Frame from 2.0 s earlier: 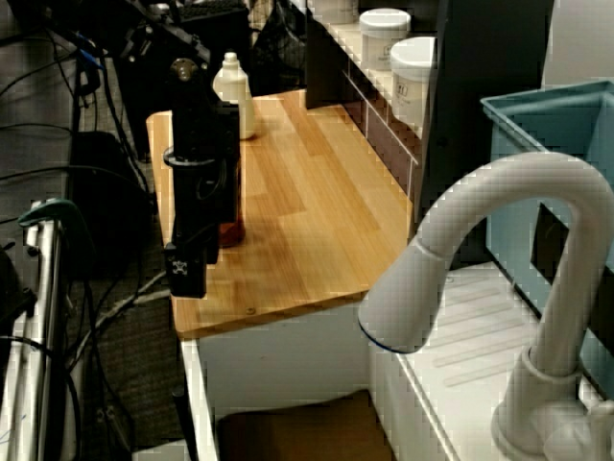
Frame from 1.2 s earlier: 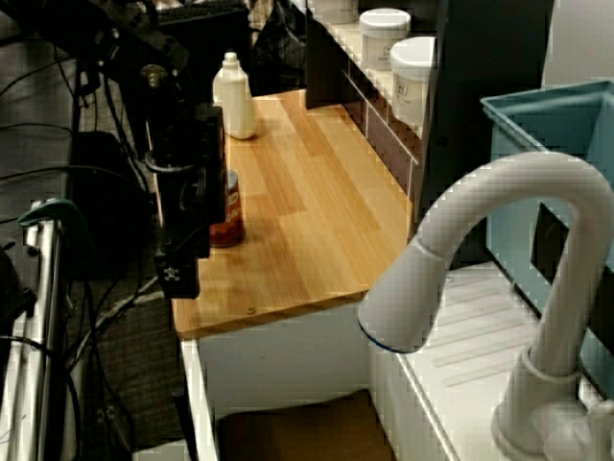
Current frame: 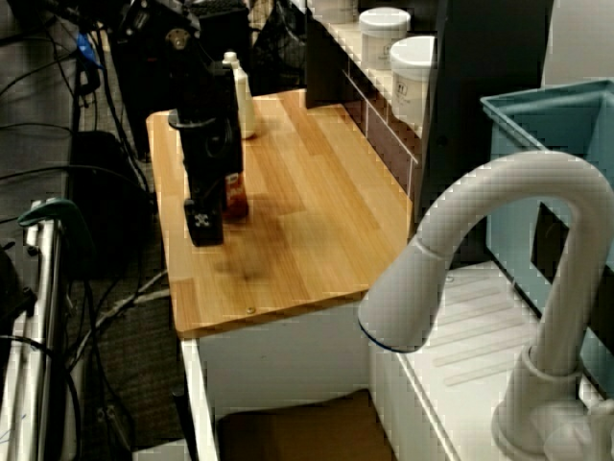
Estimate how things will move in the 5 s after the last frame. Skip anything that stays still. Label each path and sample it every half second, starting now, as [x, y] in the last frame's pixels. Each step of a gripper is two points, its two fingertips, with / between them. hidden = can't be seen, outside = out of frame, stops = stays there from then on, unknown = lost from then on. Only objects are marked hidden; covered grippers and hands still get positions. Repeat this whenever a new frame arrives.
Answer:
orange-labelled can: [225, 185] [224, 165] [226, 161] [228, 157] [241, 154] [271, 158] [289, 161] [289, 161] [289, 161] [290, 164] [296, 179]
black robot gripper: [208, 244]/[215, 213] [193, 196]/[199, 172] [191, 189]/[197, 165] [189, 183]/[194, 159] [206, 173]/[210, 151] [243, 170]/[245, 148] [249, 166]/[255, 147] [229, 154]/[246, 138] [244, 138]/[272, 126] [249, 145]/[281, 137] [251, 170]/[289, 161]

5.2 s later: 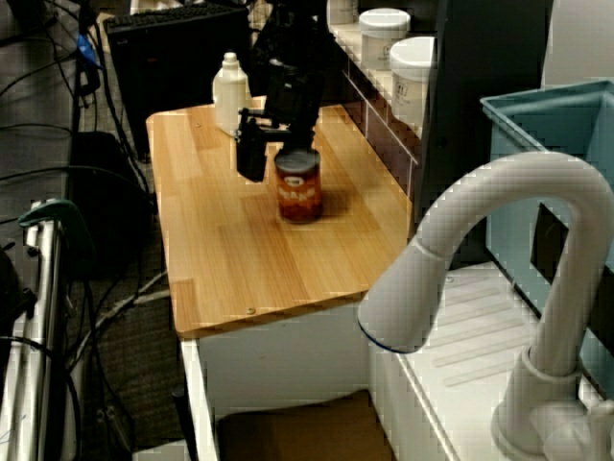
orange-labelled can: [298, 185] [313, 205] [316, 209] [318, 212] [319, 214] [318, 218] [313, 226] stops
black robot gripper: [252, 180]/[292, 170] [242, 202]/[282, 199] [250, 188]/[291, 183] [258, 174]/[299, 167] [269, 182]/[310, 174] [276, 200]/[316, 191] [247, 216]/[290, 207] [227, 193]/[267, 185] [233, 183]/[264, 173] [264, 181]/[283, 165] [304, 179]/[312, 158]

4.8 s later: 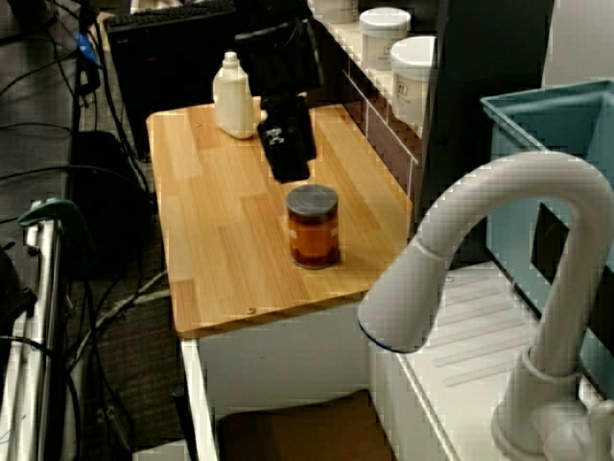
orange-labelled can: [313, 227] [313, 227] [313, 227] [313, 227] [283, 226] [247, 226] [224, 226] stops
black robot gripper: [293, 180]/[302, 159] [320, 182]/[325, 161] [347, 204]/[344, 180] [359, 220]/[353, 195] [319, 218]/[318, 194] [268, 214]/[273, 191] [218, 207]/[228, 186] [199, 191]/[213, 173] [189, 184]/[208, 167] [178, 219]/[208, 199] [185, 283]/[217, 255]

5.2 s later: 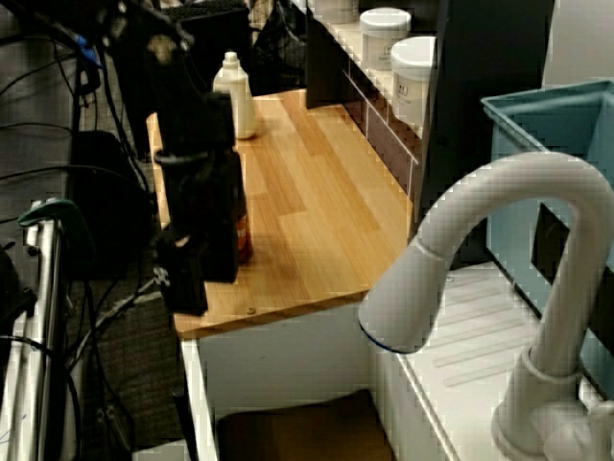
orange-labelled can: [224, 226] [224, 226] [223, 219] [224, 199] [225, 178] [227, 165] [228, 159] [230, 158] stops
black robot gripper: [189, 312]/[221, 280] [205, 327]/[231, 294] [201, 300]/[224, 270] [205, 266]/[224, 241] [208, 233]/[224, 211] [215, 216]/[228, 196] [209, 215]/[224, 196] [192, 192]/[208, 177] [183, 150]/[198, 138] [197, 127]/[204, 113] [208, 104]/[213, 91]

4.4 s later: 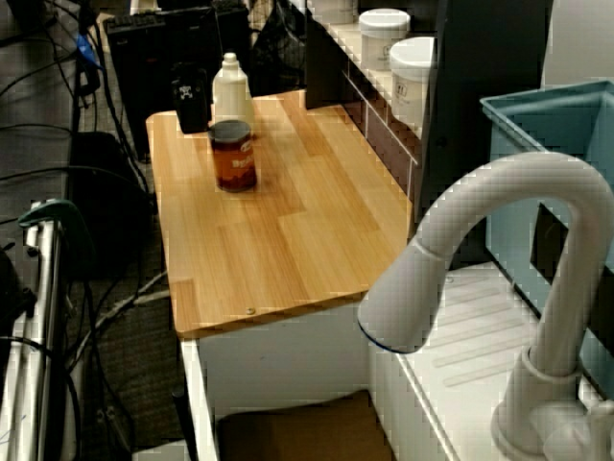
orange-labelled can: [233, 157] [233, 157] [233, 157] [233, 157] [233, 157] [239, 173] [249, 194] [256, 203] [260, 206] [260, 206] [267, 207]
black robot gripper: [195, 132]/[202, 117] [206, 109]/[211, 95] [214, 103]/[217, 88] [217, 122]/[219, 105] [220, 141]/[222, 122] [223, 164]/[225, 144] [224, 186]/[226, 164] [218, 201]/[221, 178] [206, 211]/[211, 189] [202, 236]/[209, 213] [222, 245]/[228, 222]

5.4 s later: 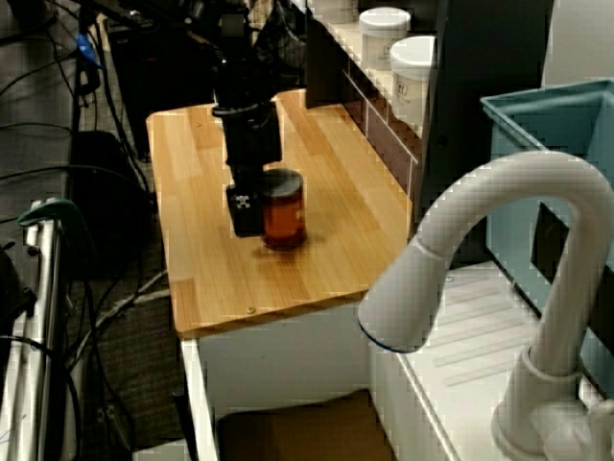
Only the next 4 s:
orange-labelled can: [281, 209] [296, 206] [296, 206] [296, 206] [296, 206] [296, 206] [296, 207] [296, 207] [284, 210]
black robot gripper: [250, 235]/[253, 211] [262, 227]/[264, 202] [242, 207]/[246, 187] [233, 190]/[238, 172] [268, 180]/[269, 162] [303, 170]/[300, 152] [333, 192]/[323, 173] [342, 205]/[330, 184] [323, 228]/[311, 206]

